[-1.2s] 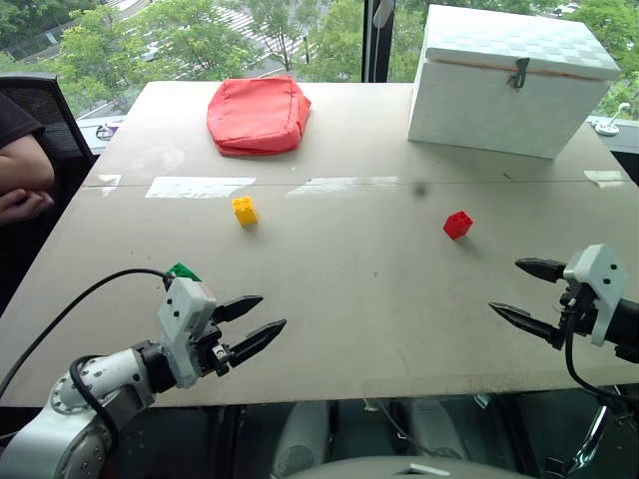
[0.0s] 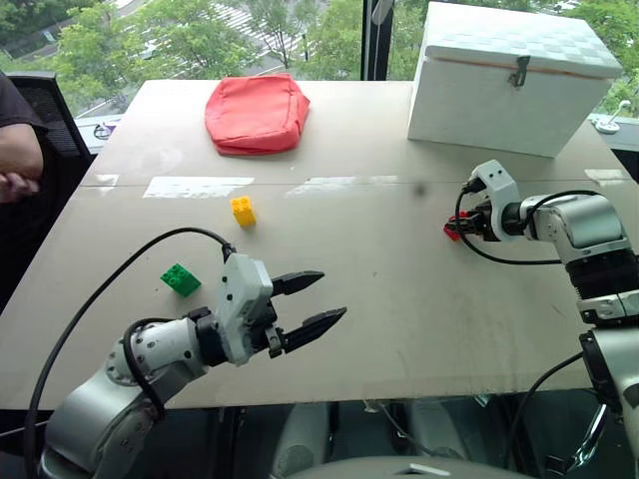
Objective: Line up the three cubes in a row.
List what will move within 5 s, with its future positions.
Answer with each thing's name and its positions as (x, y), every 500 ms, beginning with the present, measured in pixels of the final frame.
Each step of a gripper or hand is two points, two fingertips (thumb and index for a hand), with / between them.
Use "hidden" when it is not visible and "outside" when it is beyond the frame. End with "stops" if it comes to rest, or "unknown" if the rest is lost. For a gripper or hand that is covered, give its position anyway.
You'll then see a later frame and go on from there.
red toy brick: (457, 225) (413, 228) (390, 240) (388, 245) stops
green toy brick: (177, 281) (177, 281) (177, 281) (177, 281) (177, 281) (177, 281) (177, 281) (191, 269) (245, 254) (331, 241) (337, 244)
left gripper: (324, 273)/(347, 308) (309, 286)/(331, 319) (293, 294)/(316, 326) (220, 283)/(249, 306) (164, 263)/(194, 280) (162, 255)/(189, 272) (169, 249)/(193, 267) (186, 251)/(208, 267) (244, 245)/(262, 261) (331, 232)/(342, 252) (340, 233)/(345, 259)
right gripper: (448, 219)/(444, 227) (404, 220)/(402, 236) (379, 228)/(382, 251) (382, 225)/(389, 264) (393, 232)/(398, 291) (398, 239)/(396, 303) (396, 237)/(391, 299) (399, 235)/(393, 296) (417, 238)/(405, 294) (449, 250)/(429, 299) (459, 256)/(435, 304)
person's hand: (18, 177)/(38, 187) (10, 188)/(25, 196) (12, 195)/(29, 203) outside (14, 256)/(3, 269) (13, 254)/(2, 269) (10, 251)/(0, 268) (14, 258)/(1, 274) (14, 264)/(1, 278) stops

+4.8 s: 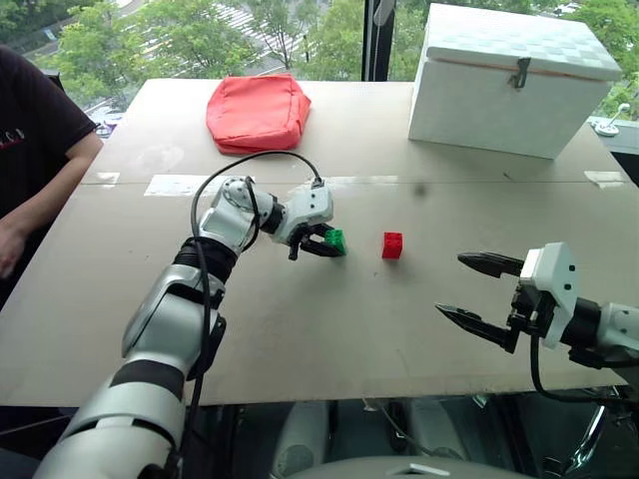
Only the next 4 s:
yellow toy brick: hidden hidden (242, 211) (243, 209) (247, 208) (295, 228) (292, 243) stops
left gripper: (337, 234)/(344, 253) (344, 232)/(345, 266) (252, 189)/(274, 212) (235, 194)/(254, 211) (241, 199)/(251, 215) (291, 217)/(297, 237) (291, 232)/(293, 252) (284, 216)/(286, 247) (272, 203)/(279, 238)
right gripper: (457, 256)/(434, 305) (461, 255)/(436, 301) (452, 250)/(429, 296) (449, 250)/(426, 296) (451, 251)/(426, 297) (451, 251)/(427, 297) (461, 257)/(437, 304) (470, 260)/(444, 305) (480, 262)/(454, 306)

